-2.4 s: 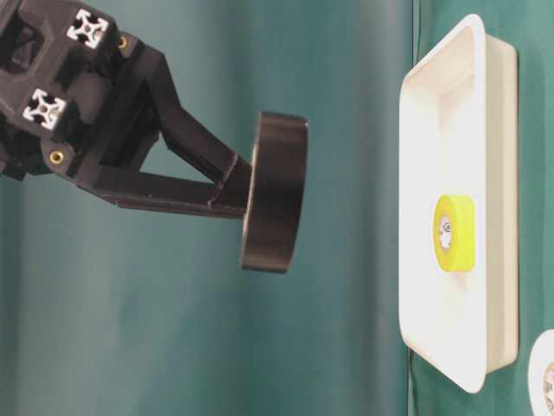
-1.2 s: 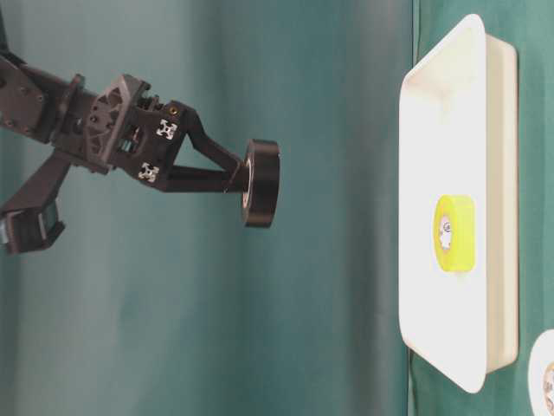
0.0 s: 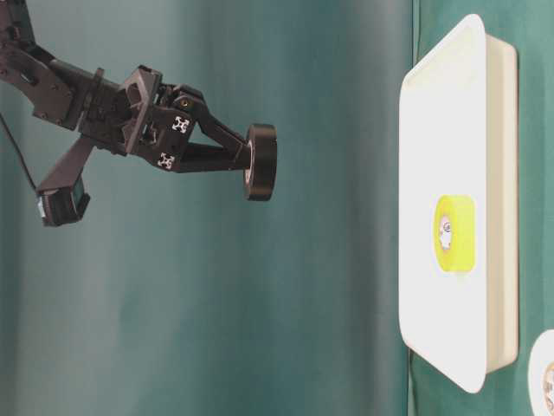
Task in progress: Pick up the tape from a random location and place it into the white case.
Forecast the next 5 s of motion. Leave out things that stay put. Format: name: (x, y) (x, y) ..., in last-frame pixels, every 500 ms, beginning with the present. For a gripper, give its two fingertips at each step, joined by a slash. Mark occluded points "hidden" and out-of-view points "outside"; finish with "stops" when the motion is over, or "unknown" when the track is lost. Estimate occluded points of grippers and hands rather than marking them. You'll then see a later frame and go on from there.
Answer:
black tape roll: (260, 162) (304, 150) (396, 149) (440, 144) (445, 143) (450, 142) (456, 142) stops
robot's right gripper: (228, 164)/(228, 153) (261, 158)/(260, 147) (372, 165)/(366, 155) (406, 162)/(399, 151) (407, 162)/(401, 151) (415, 174)/(394, 140) (344, 168)/(331, 134) (266, 152)/(261, 118) (235, 145)/(233, 111) (231, 168)/(232, 138) (220, 185)/(229, 162)

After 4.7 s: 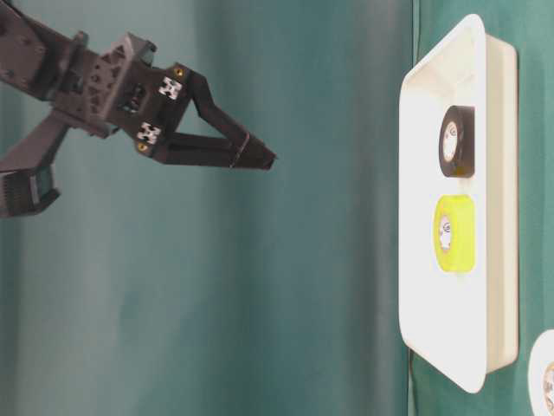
robot's left gripper: outside outside outside outside outside outside outside outside outside outside (77, 362)/outside
robot's right gripper: (228, 179)/(231, 151) (217, 185)/(228, 164) (172, 130)/(194, 122) outside outside outside outside stops

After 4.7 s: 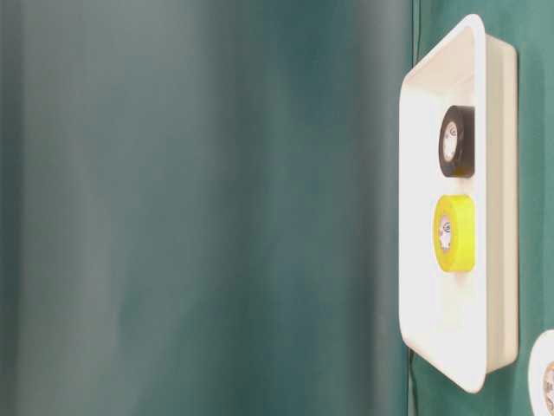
robot's left gripper: outside (88, 299)/(28, 378) (88, 273)/(27, 341) (148, 284)/(108, 361) (203, 291)/(183, 375) (205, 294)/(186, 379) (214, 293)/(199, 377) (365, 310)/(412, 399) (521, 317)/outside outside outside

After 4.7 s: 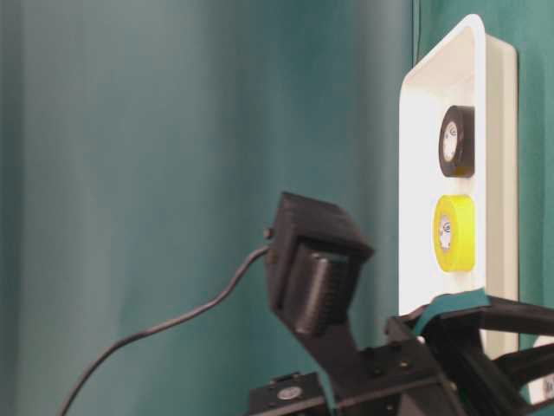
blue tape roll: hidden hidden hidden hidden (474, 393) (296, 391) (134, 411) (130, 412) (137, 400) (170, 346) (189, 328)
robot's left gripper: outside outside outside outside (523, 362)/(548, 391) (268, 359)/(270, 388) (150, 385)/outside (149, 388)/outside (149, 387)/outside (179, 319)/(176, 328) (192, 321)/(191, 321)

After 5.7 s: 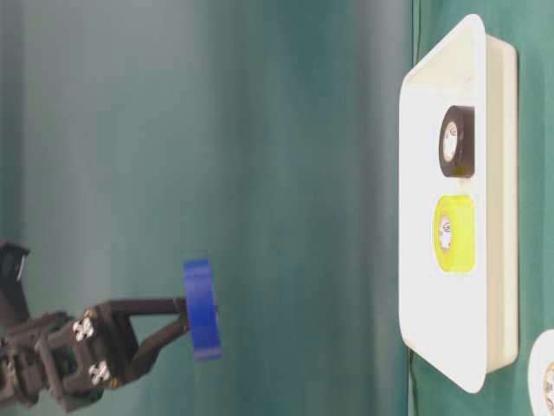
blue tape roll: (202, 309) (207, 265) (212, 267) (344, 281) (393, 288) (440, 296) (466, 297) (474, 296) stops
robot's left gripper: (201, 303)/(200, 302) (204, 260)/(203, 258) (211, 263)/(210, 261) (334, 275)/(338, 274) (425, 298)/(433, 296) (438, 294)/(447, 291) (426, 293)/(459, 283) (426, 293)/(460, 284) (389, 300)/(416, 292) (320, 296)/(337, 291) (250, 300)/(256, 296)

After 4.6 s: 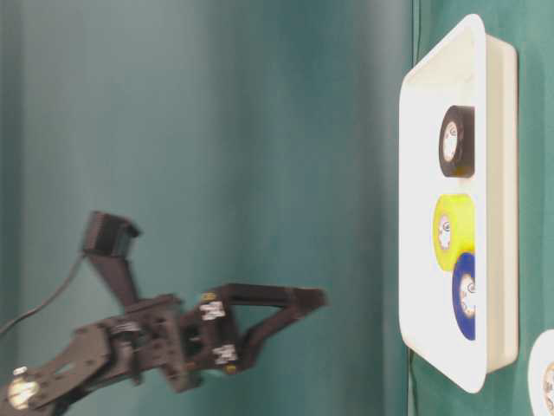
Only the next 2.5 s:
robot's left gripper: (301, 297)/(315, 292) (250, 301)/(256, 297) (250, 301)/(256, 297) (247, 301)/(248, 314) (223, 301)/(218, 318) (144, 355)/(121, 385)

